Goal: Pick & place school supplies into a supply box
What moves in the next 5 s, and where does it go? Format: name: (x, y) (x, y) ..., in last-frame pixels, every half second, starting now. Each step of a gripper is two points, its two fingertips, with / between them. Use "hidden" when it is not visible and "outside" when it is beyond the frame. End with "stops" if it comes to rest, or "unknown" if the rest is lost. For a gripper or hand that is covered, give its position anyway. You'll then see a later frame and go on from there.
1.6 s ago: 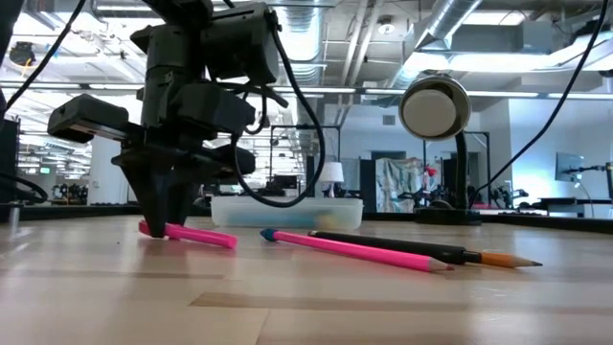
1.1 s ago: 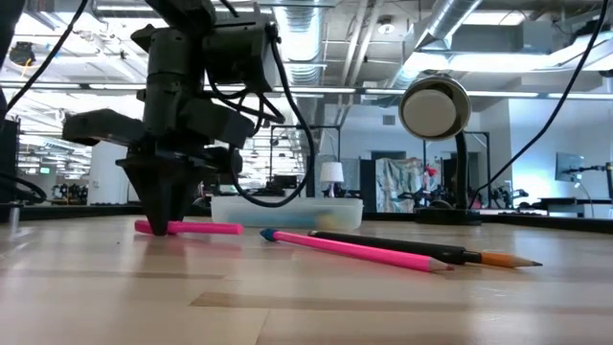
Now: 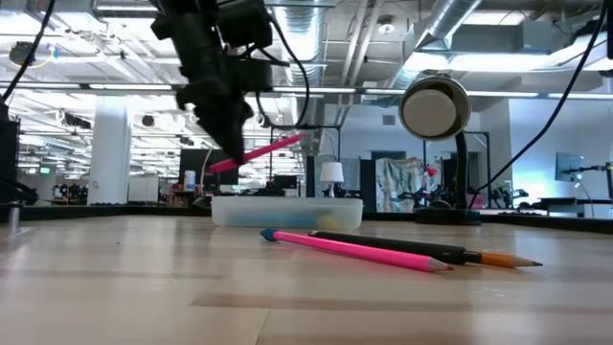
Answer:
pink pen: (257, 153) (268, 170) (280, 187) hidden hidden hidden hidden hidden hidden hidden hidden
robot's left gripper: (240, 163)/(239, 163) (271, 182)/(271, 182) (267, 194)/(267, 194) (267, 187)/(267, 187) (258, 84)/(253, 78) (221, 47)/(216, 37) stops
robot's right gripper: outside (595, 67)/(611, 68) (588, 69)/(605, 70) (555, 74)/(572, 77) (409, 113)/(425, 123) (395, 163)/(412, 176) (368, 222)/(385, 231) (370, 239)/(388, 248) (363, 232)/(381, 243) (381, 234)/(398, 243) (377, 237)/(393, 245)

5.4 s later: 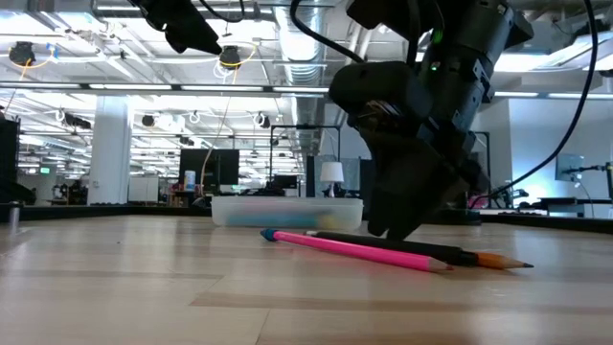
black pen: (396, 247) (396, 247) (396, 247) (396, 247) (396, 247) (396, 247) (396, 247) (401, 246) (406, 244) (421, 243) (429, 242)
pink pencil with blue eraser: (356, 251) (356, 251) (356, 251) (356, 251) (356, 251) (356, 251) (356, 251) (351, 252) (346, 253) stops
orange pencil: (420, 250) (420, 250) (420, 250) (420, 250) (420, 250) (420, 250) (420, 250) (430, 249) (439, 247) (468, 242) (501, 237)
robot's right gripper: (375, 236)/(390, 242) (372, 234)/(388, 241) (369, 230)/(386, 238) (384, 221)/(403, 228) (371, 211)/(389, 218) (355, 216)/(374, 223) (308, 226)/(329, 234) (336, 226)/(356, 231) (338, 227)/(357, 232) (352, 237)/(371, 240) (397, 228)/(411, 226)

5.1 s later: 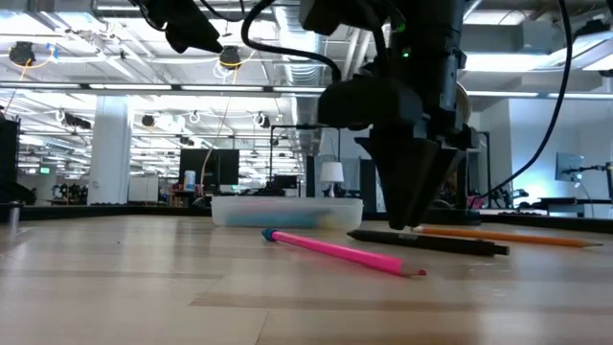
black pen: (428, 242) (438, 242) (427, 230) (411, 215) (396, 200) (340, 165) (318, 162) hidden hidden hidden hidden
orange pencil: (507, 237) (523, 235) (535, 234) (545, 232) (555, 231) (563, 231) (570, 231) stops
robot's left gripper: (221, 49)/(218, 38) (221, 50)/(217, 39) (221, 50)/(218, 39) (222, 50)/(217, 40) (222, 50)/(218, 40) (223, 49)/(220, 38) (223, 49)/(220, 37) (223, 49)/(220, 37) (230, 66)/(219, 53) (272, 117)/(252, 109) (292, 171)/(265, 171)
robot's right gripper: (396, 228)/(409, 226) (419, 251)/(433, 248) (431, 253)/(437, 251) (432, 254)/(433, 254) (395, 213)/(395, 213) (337, 157)/(337, 157) (309, 160)/(310, 160) (300, 166)/(306, 168) (325, 87)/(332, 95) (446, 61)/(454, 67) (550, 49)/(564, 56)

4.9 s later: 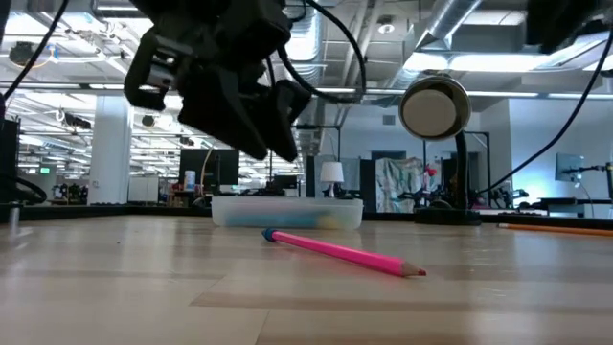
pink pencil with blue eraser: (344, 253) (344, 253) (343, 249) (342, 244) (297, 226) (313, 171) (301, 172) (298, 174) hidden hidden hidden
robot's left gripper: (291, 153)/(265, 151) (303, 218)/(276, 223) (280, 248)/(262, 251) (240, 264)/(239, 264) (237, 221)/(237, 221) (265, 171)/(265, 171) (267, 174)/(267, 174) (269, 173)/(268, 174) (271, 167)/(270, 166) (271, 155)/(270, 153) (268, 153)/(268, 150)
robot's right gripper: (533, 46)/(545, 53) (584, 49)/(601, 56) (583, 51)/(600, 57) (584, 52)/(601, 58) (584, 54)/(599, 59) (578, 54)/(594, 59) (560, 59)/(576, 64) (540, 69)/(555, 72) (582, 135)/(600, 130) (565, 190)/(576, 184) (563, 213)/(569, 207)

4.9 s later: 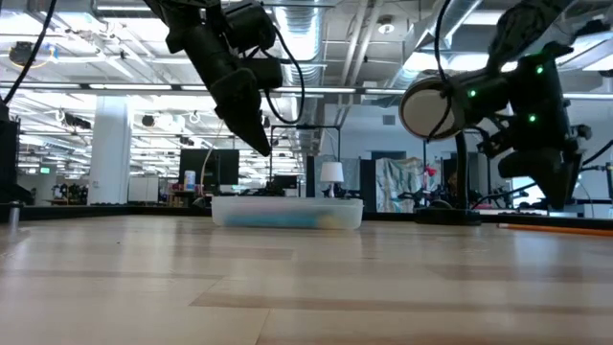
orange pencil: (573, 231) (573, 231) (573, 231) (573, 231) (571, 233) (564, 233) (556, 234) (551, 238) (545, 240) (535, 241) (526, 239)
robot's right gripper: (562, 209)/(568, 203) (562, 223)/(570, 218) (556, 230)/(567, 227) (564, 239)/(576, 236) (559, 239)/(569, 238) (561, 239)/(562, 239) (560, 242)/(561, 242) (562, 243)/(564, 244) (565, 258)/(568, 258) (561, 261)/(561, 261) (539, 251)/(539, 251)

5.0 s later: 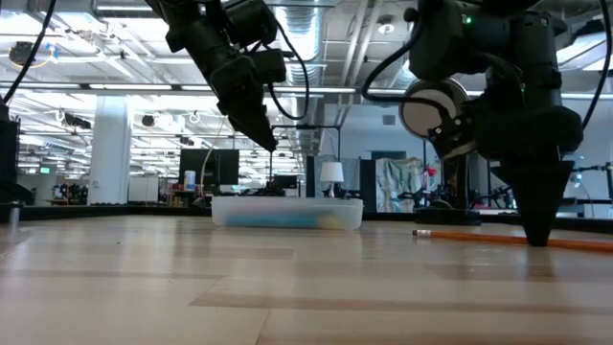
orange pencil: (527, 241) (507, 217) (458, 181) (359, 169) (305, 178) (305, 200) (307, 207) (306, 211) stops
translucent plastic supply box: (286, 213) (286, 213) (286, 213) (286, 213) (289, 213) (295, 213) (299, 213) stops
robot's left gripper: (273, 148)/(273, 143) (273, 148)/(272, 143) (257, 147)/(255, 142) (230, 103)/(228, 97) (204, 75)/(203, 68) (192, 70)/(191, 64) stops
robot's right gripper: (540, 251)/(540, 251) (508, 230)/(508, 230) (461, 182)/(461, 182) (352, 159)/(352, 159) (300, 177)/(300, 177) (308, 208)/(309, 208) (316, 207)/(317, 207) (322, 205)/(325, 207) (308, 185)/(311, 188) (293, 187)/(297, 188) (282, 194)/(287, 195)

